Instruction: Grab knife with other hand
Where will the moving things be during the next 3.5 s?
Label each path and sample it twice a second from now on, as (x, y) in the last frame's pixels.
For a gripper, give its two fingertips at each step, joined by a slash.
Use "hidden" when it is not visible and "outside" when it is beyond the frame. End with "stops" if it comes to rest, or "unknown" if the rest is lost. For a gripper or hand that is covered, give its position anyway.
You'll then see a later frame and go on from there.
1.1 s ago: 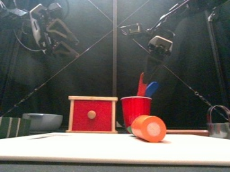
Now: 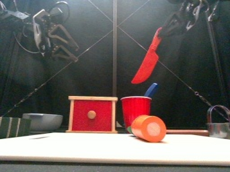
red plastic knife: (148, 63) (141, 66) (133, 67) (133, 67) (133, 67) (133, 68) (132, 69) (130, 75)
left gripper: (78, 49)/(77, 61) (87, 59)/(85, 68) (109, 71)/(106, 80) (115, 73)/(112, 80) (121, 75)/(117, 79) (127, 78)/(123, 79) (126, 79)/(122, 80) (121, 78)/(118, 79)
right gripper: (158, 36)/(159, 34) (154, 39)/(155, 37) (148, 39)/(149, 37) (148, 39)/(149, 37) (148, 39)/(149, 37) (148, 38)/(149, 37) (149, 40)/(150, 39) (163, 58)/(164, 57)

